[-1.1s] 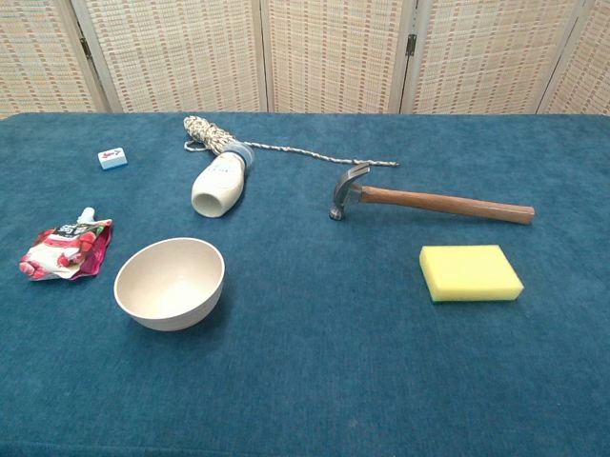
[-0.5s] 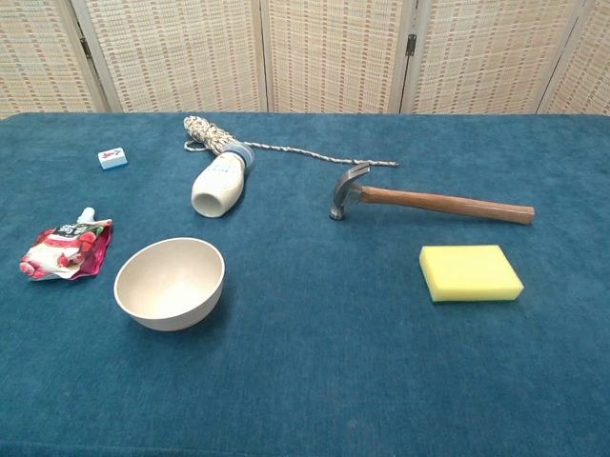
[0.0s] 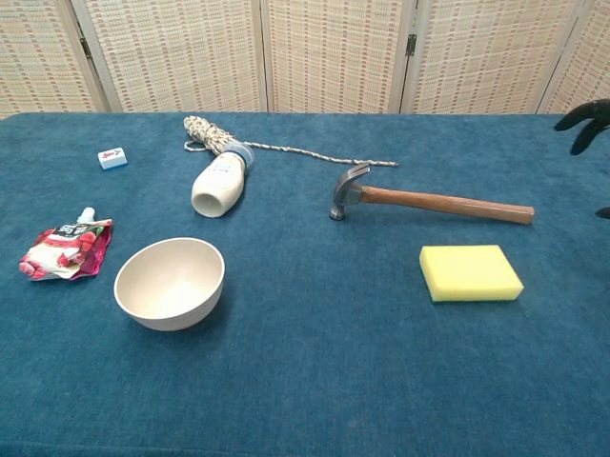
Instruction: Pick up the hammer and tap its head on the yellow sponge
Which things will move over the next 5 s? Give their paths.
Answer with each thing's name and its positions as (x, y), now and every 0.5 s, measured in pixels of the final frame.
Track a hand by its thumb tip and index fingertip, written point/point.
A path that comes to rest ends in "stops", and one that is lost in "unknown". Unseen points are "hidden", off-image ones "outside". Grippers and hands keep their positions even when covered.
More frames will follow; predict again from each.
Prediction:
claw hammer with wooden handle: (421, 200) (421, 200) (421, 200) (421, 200) (421, 200) (421, 200) (421, 200) (422, 200) (427, 190) (443, 172) (477, 165)
five-fingered robot hand: (597, 213)/(557, 128) (486, 192)/(457, 146) (421, 194)/(398, 158) (396, 204)/(377, 185) (396, 205)/(380, 194) (396, 207)/(383, 199) (395, 208)/(385, 205) (393, 207)/(386, 208) (396, 200)/(388, 205) (407, 186)/(398, 190) (431, 181)/(421, 186)

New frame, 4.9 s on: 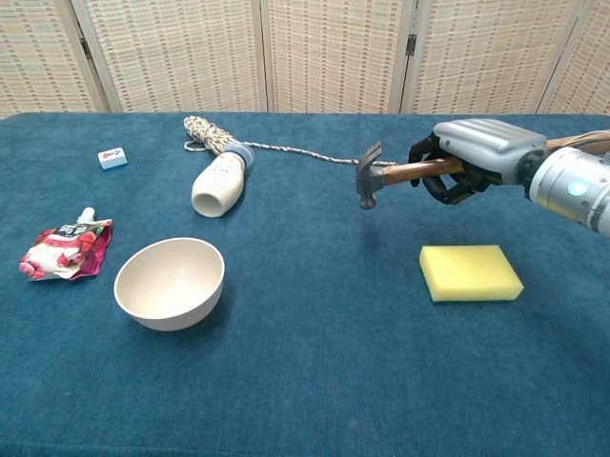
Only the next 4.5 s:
claw hammer with wooden handle: (471, 163) (499, 173) (551, 192) (580, 214) (581, 205) (576, 225) (575, 199) (517, 170) (440, 192) (436, 220)
five-fingered robot hand: (424, 180)/(415, 185) (458, 186)/(445, 191) (513, 204)/(496, 211) (545, 226)/(527, 233) (545, 217)/(526, 224) (541, 238)/(524, 246) (538, 209)/(519, 218) (477, 177)/(462, 184) (410, 209)/(392, 165) (526, 180)/(499, 121)

